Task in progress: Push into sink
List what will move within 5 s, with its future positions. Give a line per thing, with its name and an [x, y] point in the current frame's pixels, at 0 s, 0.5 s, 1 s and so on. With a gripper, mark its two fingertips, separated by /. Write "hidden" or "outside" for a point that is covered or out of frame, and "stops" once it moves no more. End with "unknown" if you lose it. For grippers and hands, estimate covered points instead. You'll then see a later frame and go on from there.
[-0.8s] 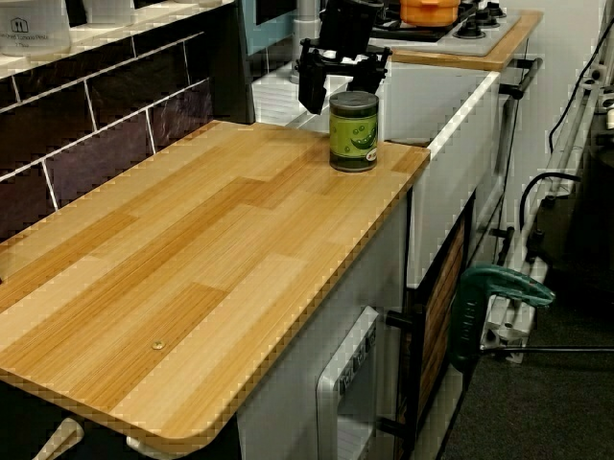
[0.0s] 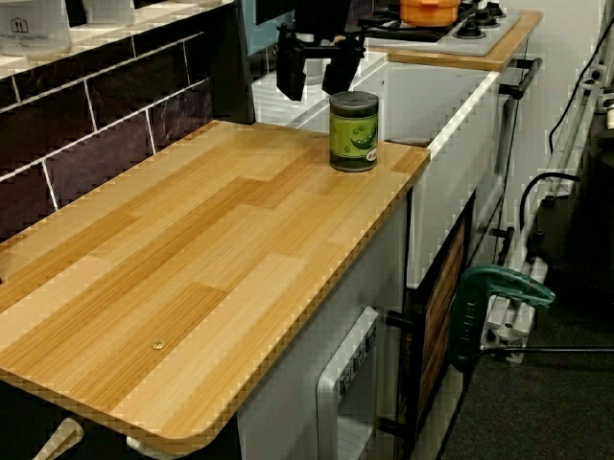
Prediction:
green tin can: [353, 131] [353, 131] [353, 131] [353, 131] [353, 131] [353, 131] [353, 131] [362, 140] [371, 148] [381, 146] [391, 138]
black robot gripper: [292, 98]/[333, 93] [242, 107]/[285, 101] [212, 129]/[258, 123] [214, 173]/[267, 165] [237, 226]/[291, 211] [256, 229]/[307, 214] [272, 198]/[316, 187] [293, 164]/[334, 157] [315, 131]/[352, 127] [331, 114]/[368, 113] [344, 110]/[381, 110]

